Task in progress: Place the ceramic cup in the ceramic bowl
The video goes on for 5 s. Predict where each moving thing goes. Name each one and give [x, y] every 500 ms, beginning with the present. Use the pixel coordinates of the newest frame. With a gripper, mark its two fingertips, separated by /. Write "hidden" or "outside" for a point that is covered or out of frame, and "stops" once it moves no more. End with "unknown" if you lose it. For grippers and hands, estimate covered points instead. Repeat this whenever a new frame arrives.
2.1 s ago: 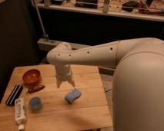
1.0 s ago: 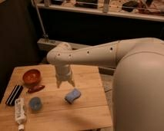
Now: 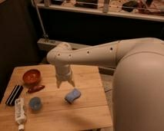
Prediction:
blue-gray ceramic cup: [35, 104] [35, 104] [35, 104] [35, 104] [35, 104] [35, 104] [35, 104] [35, 104] [35, 104] [32, 100] [25, 90]
robot's right gripper: [58, 86]/[74, 84] [54, 86]/[70, 84] [44, 95]/[61, 88] [31, 103]/[48, 94] [27, 103]/[44, 95] [30, 102]/[46, 95] [33, 102]/[48, 96] [32, 103]/[47, 97] [36, 102]/[42, 99] [36, 99]/[38, 98] [28, 86]/[31, 85]

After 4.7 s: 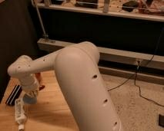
blue-gray ceramic cup: [30, 98] [22, 85] [14, 71] [12, 64] [18, 64] [22, 68] [25, 71] [27, 73] [28, 75] [29, 77] [29, 77]
robot's right gripper: [33, 95]/[35, 94] [24, 79]/[27, 79] [15, 68]/[18, 67] [19, 59]/[22, 59] [24, 62]/[27, 62] [27, 68]/[29, 67] [29, 70]/[31, 70] [31, 72]/[33, 72] [32, 73]/[34, 73] [33, 75]/[35, 75] [30, 76]/[39, 75]

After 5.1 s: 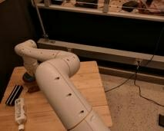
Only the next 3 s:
blue-gray ceramic cup: [29, 77] [29, 77] [32, 77] [34, 77] stops
red-brown ceramic bowl: [32, 77] [32, 77] [34, 77] [35, 77] stops
robot's right gripper: [29, 76]/[40, 75] [25, 76]/[42, 75] [26, 75]/[43, 74] [22, 73]/[40, 72] [22, 73]/[40, 72] [23, 70]/[41, 70] [27, 65]/[45, 66]

